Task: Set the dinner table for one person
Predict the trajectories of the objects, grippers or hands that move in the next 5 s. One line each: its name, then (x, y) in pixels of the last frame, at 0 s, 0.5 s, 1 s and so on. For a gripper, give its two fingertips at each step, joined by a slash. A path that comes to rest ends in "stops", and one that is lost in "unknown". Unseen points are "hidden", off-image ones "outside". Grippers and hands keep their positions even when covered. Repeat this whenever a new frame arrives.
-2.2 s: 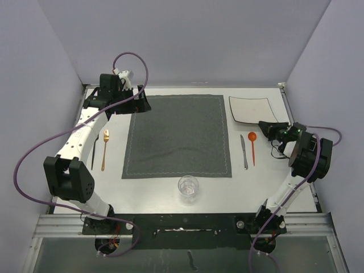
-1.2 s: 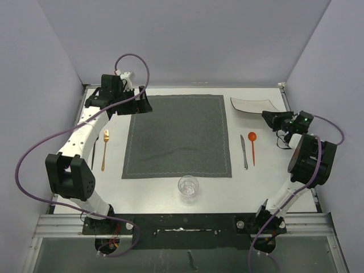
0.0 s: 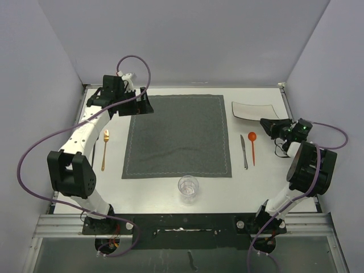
robot's right gripper: (262, 120)/(262, 121) (260, 124)/(260, 126) (259, 128)/(258, 130) (258, 130)/(258, 132) (261, 125)/(261, 126) (260, 127)/(259, 129) (260, 125)/(260, 130) (264, 125)/(264, 133) (269, 126)/(269, 134) (274, 122)/(274, 130) (276, 120)/(276, 128)

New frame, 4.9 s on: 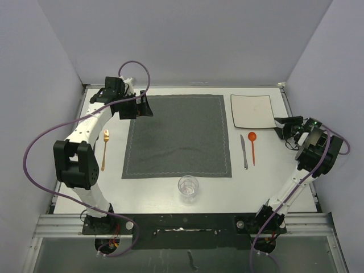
robot's right gripper: (276, 120)/(276, 129) (275, 117)/(275, 126) (274, 118)/(274, 126) (272, 120)/(273, 128) (271, 120)/(272, 128) (270, 125)/(271, 127) (269, 125)/(269, 127) (269, 124)/(269, 125) stops

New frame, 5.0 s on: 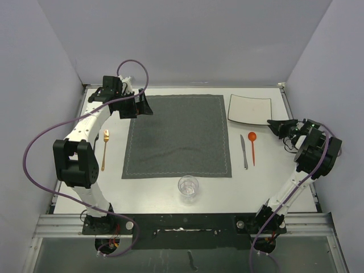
white square plate: (250, 110) (250, 108) (249, 106) (248, 105) (244, 105) (239, 104) (233, 105) (227, 107) (218, 110) (210, 112) (203, 113)
robot's left gripper: (137, 116)/(152, 113) (137, 116)/(153, 113) (137, 116)/(153, 113) (137, 116)/(153, 113) (137, 116)/(153, 112) (137, 116)/(153, 112) (137, 116)/(153, 112) (138, 117)/(153, 113) (138, 118)/(154, 114) (133, 116)/(150, 112) (129, 125)/(147, 119)
robot's right gripper: (269, 121)/(268, 123) (269, 119)/(268, 121) (269, 118)/(268, 120) (268, 117)/(267, 119) (263, 115)/(262, 117) (258, 115)/(258, 116) (253, 114)/(253, 116) (247, 115)/(246, 117) (238, 118)/(237, 120) (230, 118)/(230, 120) (222, 122)/(222, 124)

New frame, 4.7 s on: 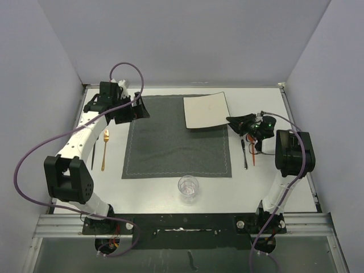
white square plate: (206, 111) (200, 114) (194, 117) (187, 121) (189, 118) (188, 116) (185, 115) (183, 117) (181, 119) stops
robot's left gripper: (132, 120)/(149, 115) (128, 122)/(146, 117) (128, 124)/(145, 119) (127, 125)/(145, 120) (127, 124)/(145, 120) (127, 125)/(145, 120) (128, 127)/(145, 123) stops
robot's right gripper: (226, 118)/(226, 120) (219, 123)/(219, 125) (213, 123)/(213, 124) (208, 124)/(208, 126) (208, 123)/(208, 125) (208, 121)/(208, 123) (200, 123)/(200, 124) (199, 125)/(200, 127) (199, 126)/(199, 128) (197, 127)/(197, 129) (197, 130)/(197, 132)

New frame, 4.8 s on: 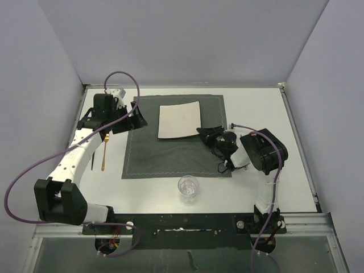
robot's right gripper: (197, 129)/(197, 131) (197, 130)/(198, 132) (197, 132)/(197, 133) (198, 132)/(198, 134) (199, 131)/(199, 133) (199, 131)/(199, 133) (199, 130)/(199, 134) (200, 127)/(201, 132) (201, 132)/(202, 138) (199, 133)/(202, 140) (199, 132)/(205, 141)

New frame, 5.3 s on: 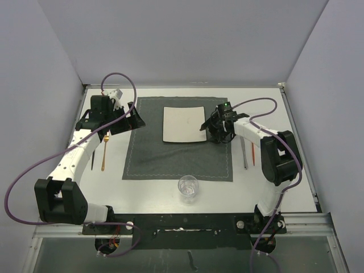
robot's left gripper: (128, 128)/(145, 124) (129, 131)/(146, 126) (137, 129)/(137, 129) (140, 129)/(141, 128) (142, 126)/(143, 126) (143, 128)/(143, 128) (142, 128)/(143, 128) (142, 128)/(142, 128) (139, 130)/(140, 129) stops
robot's right gripper: (201, 131)/(209, 140) (207, 131)/(216, 140) (227, 115)/(228, 115) (224, 115)/(225, 115) (222, 118)/(223, 118) (222, 116)/(223, 116) (221, 115)/(222, 115) (220, 115)/(221, 115) (220, 115)/(221, 116) (224, 113)/(225, 113) (224, 113)/(225, 113)

